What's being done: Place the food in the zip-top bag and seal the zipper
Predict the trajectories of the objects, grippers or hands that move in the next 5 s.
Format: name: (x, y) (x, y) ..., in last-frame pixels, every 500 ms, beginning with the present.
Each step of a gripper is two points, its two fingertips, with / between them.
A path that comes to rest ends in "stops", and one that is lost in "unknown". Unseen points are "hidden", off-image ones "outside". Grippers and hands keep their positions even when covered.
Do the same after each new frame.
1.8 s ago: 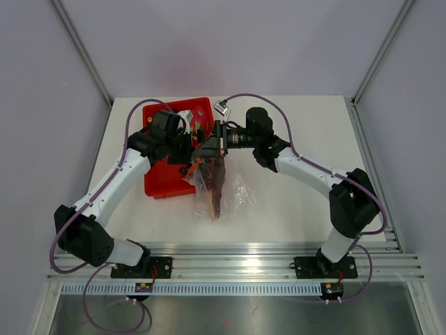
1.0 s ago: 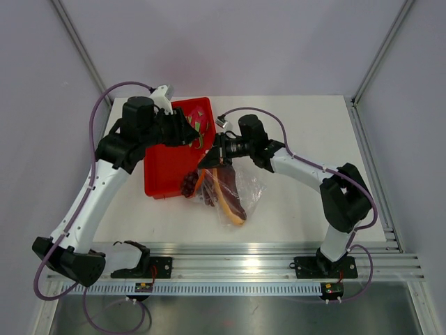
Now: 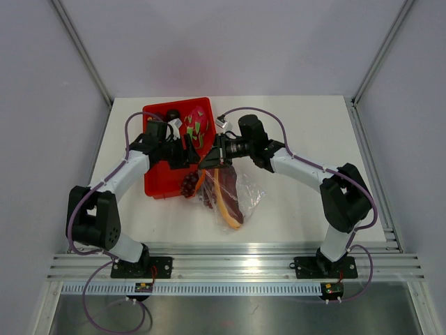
clear zip-top bag with orange zipper: (227, 195) (226, 197) (226, 194) (225, 184) (222, 179) (222, 170) (233, 168) (248, 173) (253, 177) (265, 172) (259, 177)
bunch of dark red grapes: (191, 184) (191, 184) (194, 184) (206, 184) (213, 185) (219, 181) (229, 181) (242, 185) (246, 190) (253, 182) (244, 183)
meat slab with orange rind: (228, 196) (227, 198) (228, 196) (231, 189) (226, 177) (219, 160) (240, 160) (257, 170) (259, 170) (279, 177) (272, 179)
robot's left gripper: (190, 165)/(202, 161) (201, 164)/(208, 162) (207, 164)/(207, 164) (202, 161)/(202, 161) (205, 162)/(205, 162) (204, 151)/(204, 151) (214, 149)/(214, 149) (231, 145)/(231, 145) (237, 167)/(237, 167) (242, 156)/(242, 156) (231, 143)/(246, 143)
robot's right gripper: (199, 167)/(199, 167) (199, 168)/(199, 168) (199, 168)/(199, 168) (224, 155)/(224, 155) (229, 160)/(229, 160) (237, 159)/(237, 159) (250, 165)/(250, 165) (263, 160)/(263, 160) (268, 180)/(268, 180) (265, 178)/(265, 178) (256, 155)/(256, 155)

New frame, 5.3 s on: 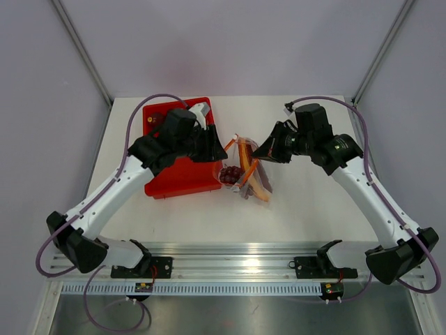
clear zip-top bag with orange zipper: (245, 169) (246, 174) (250, 178) (254, 178) (251, 177) (255, 180) (270, 174) (272, 172) (264, 175) stops
bunch of dark red grapes: (232, 176) (233, 179) (236, 183) (237, 183) (240, 185) (254, 191) (266, 189) (272, 197) (268, 198) (266, 198) (264, 198)
meat slab with orange rind: (254, 171) (257, 175) (260, 179) (264, 179) (261, 178) (260, 173) (277, 166) (280, 169) (274, 172) (272, 174) (271, 176)
robot's left gripper: (217, 156)/(227, 156) (209, 174)/(214, 172) (216, 177)/(221, 175) (220, 180)/(224, 178) (229, 177)/(229, 177) (253, 174)/(253, 174) (260, 172)/(260, 172) (257, 165)/(257, 165) (231, 161)/(245, 161) (175, 135)/(197, 129) (153, 132)/(172, 123)
robot's right gripper: (254, 155)/(254, 155) (253, 159)/(253, 159) (252, 159)/(252, 159) (252, 158)/(252, 158) (255, 159)/(255, 159) (278, 175)/(278, 175) (289, 179)/(289, 179) (290, 164)/(290, 164) (277, 162)/(277, 162) (274, 161)/(274, 161) (271, 161)/(271, 161)

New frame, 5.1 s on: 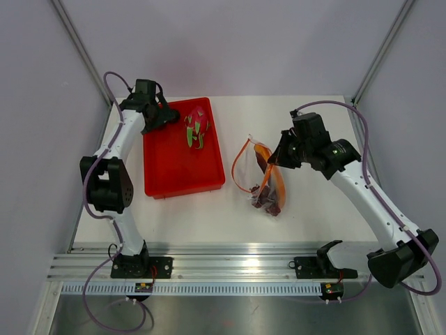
clear zip-top bag with orange zipper: (261, 176) (260, 177) (260, 180) (261, 183) stops
meat slab with orange rind: (271, 176) (271, 176) (272, 179) (273, 182) stops
robot's left gripper: (152, 130)/(169, 120) (156, 139)/(167, 124) (155, 131)/(163, 114) (156, 130)/(162, 114) (158, 126)/(161, 119) (153, 128)/(161, 113) (152, 134)/(160, 115) (152, 133)/(157, 115) (153, 130)/(158, 113) (155, 126)/(159, 113) (153, 135)/(158, 123)
robot's right gripper: (270, 161)/(270, 161) (266, 159)/(266, 159) (264, 161)/(264, 161) (263, 163)/(263, 163) (262, 164)/(262, 164) stops

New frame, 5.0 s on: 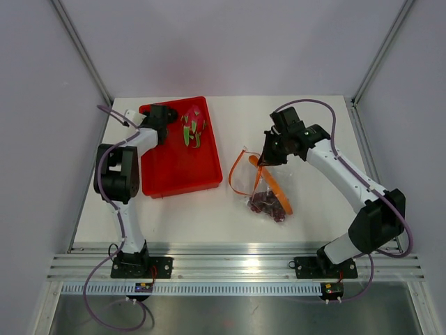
dark red apple: hidden hidden (191, 166) (186, 175) stops
robot's left gripper: (153, 137)/(158, 124) (160, 139)/(167, 127) (173, 144)/(180, 138) (168, 150)/(183, 140) (168, 165)/(188, 155) (167, 174)/(188, 166) (174, 181)/(195, 173) (168, 150)/(190, 142) (157, 124)/(174, 113) (161, 122)/(175, 111) (164, 122)/(174, 114)

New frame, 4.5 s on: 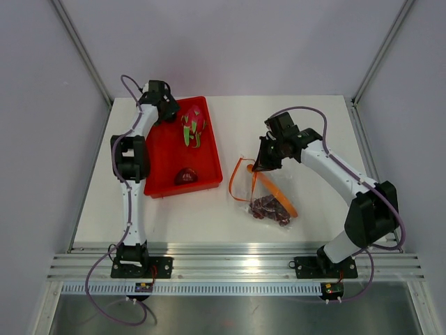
clear zip-top bag with orange zipper: (264, 193) (263, 193) (263, 192) (265, 193) (264, 193) (264, 194) (264, 193) (267, 196) (270, 192) (269, 156) (273, 174)
bunch of dark red grapes: (270, 209) (270, 209) (270, 209) (272, 210) (272, 209) (273, 210) (273, 210) (277, 213) (277, 209) (256, 169) (268, 190)
meat slab with orange rind: (274, 191) (274, 191) (274, 190) (275, 191) (275, 191) (275, 191) (273, 191) (276, 193) (279, 186) (279, 142) (281, 176)
small dark round fruit: (169, 115) (169, 115) (176, 112) (224, 159) (244, 185) (251, 192) (255, 189) (259, 193) (263, 196) hidden hidden
robot's left gripper: (161, 122)/(175, 112) (164, 122)/(174, 114) (168, 116)/(182, 110) (221, 161)/(233, 160) (241, 185)/(253, 186) (247, 184)/(263, 186) (228, 183)/(245, 185) (229, 194)/(241, 194) (253, 184)/(253, 184) (282, 142)/(282, 142) (246, 136)/(257, 137)
robot's right gripper: (254, 170)/(254, 170) (253, 169)/(253, 169) (253, 169)/(253, 169) (259, 172)/(259, 172) (262, 171)/(262, 171) (263, 172)/(263, 172) (265, 173)/(265, 173) (268, 180)/(268, 180) (270, 180)/(270, 180) (272, 164)/(272, 164) (261, 171)/(261, 171)

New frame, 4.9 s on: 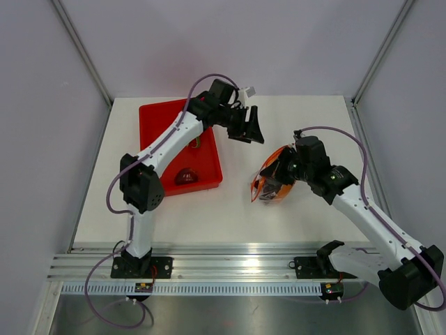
clear zip-top bag with orange zipper: (274, 175) (264, 165) (256, 175) (256, 179) (258, 181) (259, 183) (263, 183) (257, 173) (252, 173) (244, 180) (243, 184)
bunch of dark red grapes: (268, 191) (263, 186) (262, 192) (263, 195) (265, 197) (267, 198) (268, 199) (257, 188) (251, 188) (237, 188) (235, 191)
meat slab with orange rind: (282, 178) (273, 164) (263, 171) (263, 175) (265, 177) (268, 179) (272, 180) (270, 170) (268, 172) (261, 175) (260, 181)
small dark round fruit: hidden (261, 166) (252, 175) (251, 179) (252, 180) (253, 182) (256, 183) (257, 174) (257, 174) (250, 178) (249, 182)
robot's left gripper: (252, 140)/(263, 141) (236, 170)/(251, 183) (230, 171)/(244, 176) (222, 167)/(241, 165) (227, 162)/(245, 155) (231, 155)/(247, 148) (247, 154)/(247, 154) (262, 134)/(263, 134) (257, 148)/(257, 148) (258, 162)/(258, 163) (255, 166)/(255, 166)
robot's right gripper: (262, 173)/(262, 173) (265, 166)/(265, 166) (262, 166)/(262, 166) (261, 168)/(261, 168) (262, 169)/(262, 169) (262, 169)/(262, 169) (257, 166)/(267, 171) (272, 153)/(288, 148) (265, 155)/(282, 142) (260, 166)/(272, 149) (257, 174)/(264, 158)

